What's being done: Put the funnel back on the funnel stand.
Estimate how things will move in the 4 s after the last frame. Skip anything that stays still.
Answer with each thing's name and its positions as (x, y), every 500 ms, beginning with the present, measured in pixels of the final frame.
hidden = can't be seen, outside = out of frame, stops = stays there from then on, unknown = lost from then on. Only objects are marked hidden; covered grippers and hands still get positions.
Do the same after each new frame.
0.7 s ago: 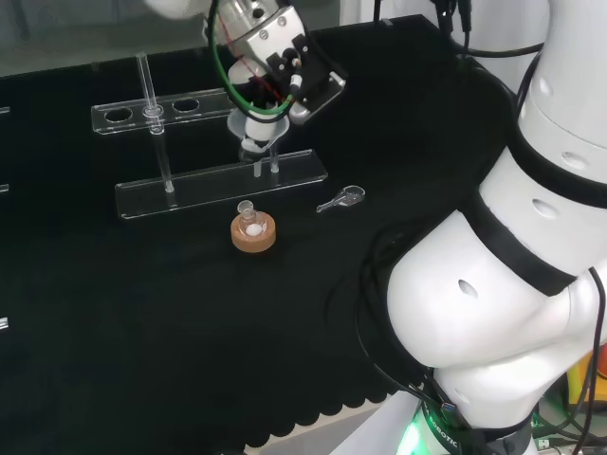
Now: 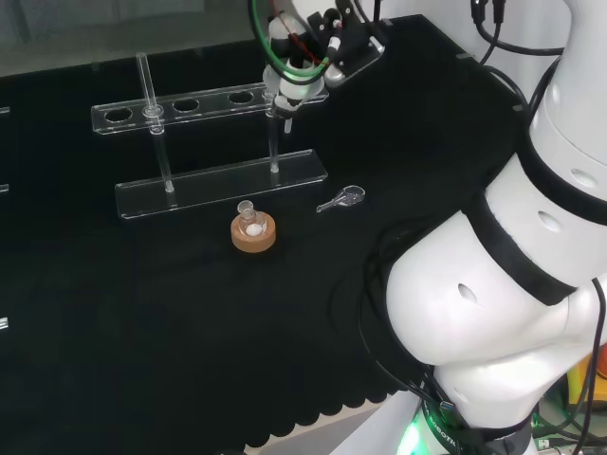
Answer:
translucent plastic funnel: (289, 95) (297, 72) (304, 53) (307, 50) (306, 47) (311, 45) (315, 52) (310, 64) (304, 77)
robot's hand: (266, 89) (279, 62) (282, 49) (288, 47) (283, 45) (290, 43) (293, 51) (287, 62) (285, 68)

